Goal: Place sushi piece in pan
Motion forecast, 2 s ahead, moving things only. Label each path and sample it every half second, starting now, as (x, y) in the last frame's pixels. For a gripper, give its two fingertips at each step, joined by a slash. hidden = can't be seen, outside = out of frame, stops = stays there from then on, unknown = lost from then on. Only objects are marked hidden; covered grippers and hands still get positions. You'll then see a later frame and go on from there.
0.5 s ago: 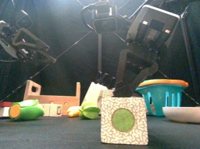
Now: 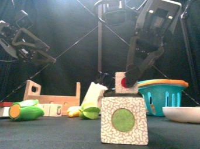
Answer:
sushi piece with red center: (127, 83) (152, 84) (178, 85) (173, 97) (175, 105)
right gripper: (128, 86)/(128, 85) (154, 86)/(153, 85) (179, 86)/(178, 85) (174, 98)/(175, 97) (172, 99)/(180, 100)

